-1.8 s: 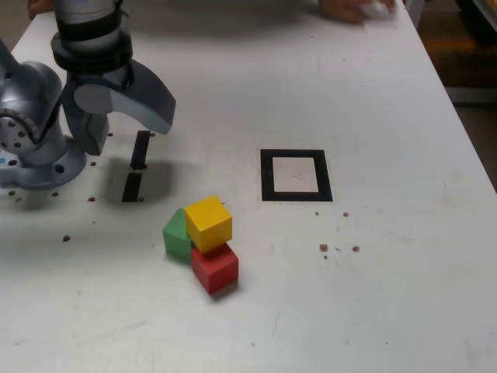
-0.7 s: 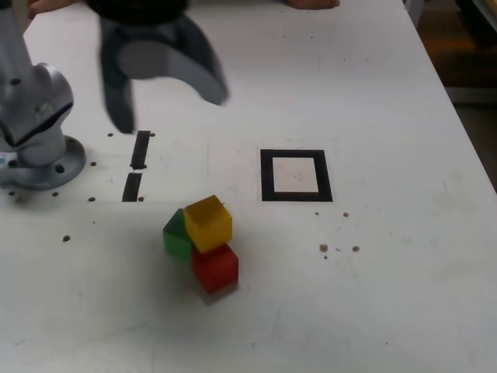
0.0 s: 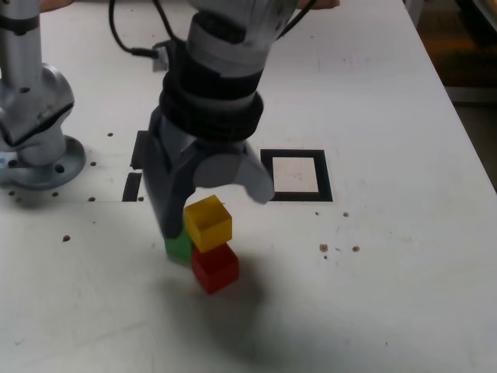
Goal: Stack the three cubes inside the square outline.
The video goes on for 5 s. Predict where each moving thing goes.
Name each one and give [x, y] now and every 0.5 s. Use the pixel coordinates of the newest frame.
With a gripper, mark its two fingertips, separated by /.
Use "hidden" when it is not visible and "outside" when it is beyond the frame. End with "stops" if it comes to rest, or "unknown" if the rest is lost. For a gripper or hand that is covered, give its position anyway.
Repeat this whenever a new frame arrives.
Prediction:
yellow cube: [208, 223] [208, 223] [218, 202] [225, 183] [228, 167] [232, 151] [235, 146] [237, 150] [240, 153] hidden hidden
gripper: [247, 210]/[171, 217] [229, 237]/[181, 242] [201, 231]/[186, 233] [214, 141]/[208, 142] [210, 116]/[205, 115] [233, 147]/[218, 145] [277, 153]/[216, 144] [250, 159]/[174, 149] [232, 210]/[157, 220] [245, 245]/[176, 256] [213, 266]/[189, 270]

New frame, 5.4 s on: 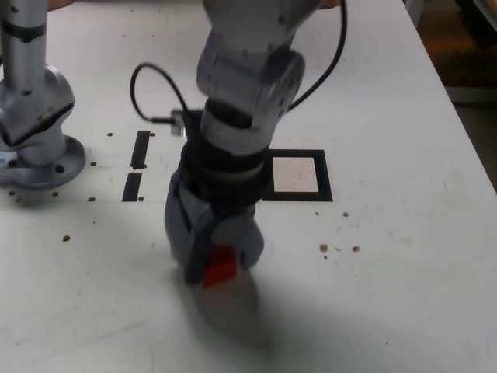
yellow cube: hidden hidden [241, 154] [241, 154] [241, 154] [241, 154] [241, 154] [241, 154] [241, 154] [234, 157] [222, 143]
red cube: [216, 260] [252, 173] [288, 146] [297, 164] [296, 167] stops
gripper: [207, 262]/[196, 264] [260, 153]/[247, 154] [284, 144]/[274, 143] [291, 170]/[282, 169] [295, 172]/[281, 170] [332, 162]/[270, 156] [260, 109]/[192, 105] [260, 140]/[200, 153] [247, 154]/[196, 164] [230, 170]/[207, 174] [212, 166]/[205, 167]

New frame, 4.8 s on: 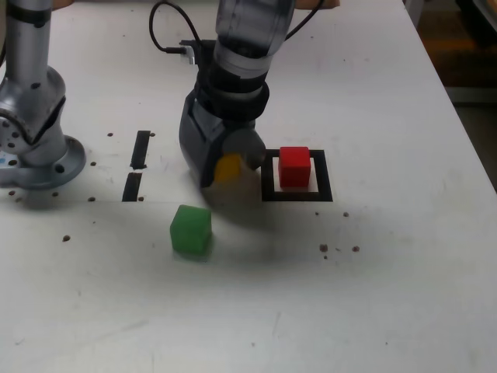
yellow cube: [224, 161] [220, 117] [287, 105] [305, 123] [299, 141] [298, 144] stops
gripper: [215, 172]/[205, 173] [212, 125]/[206, 125] [307, 104]/[298, 104] [291, 138]/[283, 136] [292, 153]/[281, 151] [297, 156]/[282, 153] [306, 160]/[280, 155] [339, 166]/[276, 154] [331, 130]/[255, 115] [219, 187]/[139, 155] [216, 274]/[143, 246]

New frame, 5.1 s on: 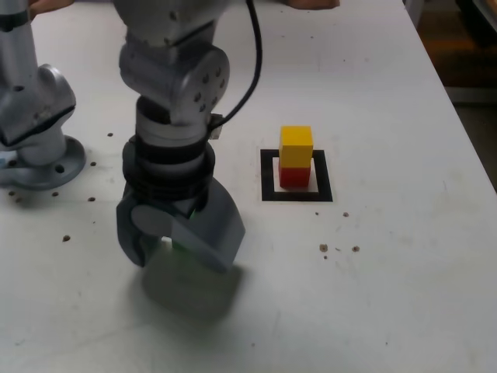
green cube: [191, 230] [186, 226] [194, 195] [231, 100] [261, 110] [292, 120] [298, 123] stops
gripper: [228, 276]/[157, 251] [199, 245]/[164, 236] [188, 218]/[175, 215] [227, 92]/[214, 90] [275, 108]/[263, 107] [290, 130]/[278, 128] [294, 135]/[282, 134] [297, 139]/[278, 136] [327, 142]/[278, 135] [343, 145]/[279, 136] [326, 130]/[254, 120]

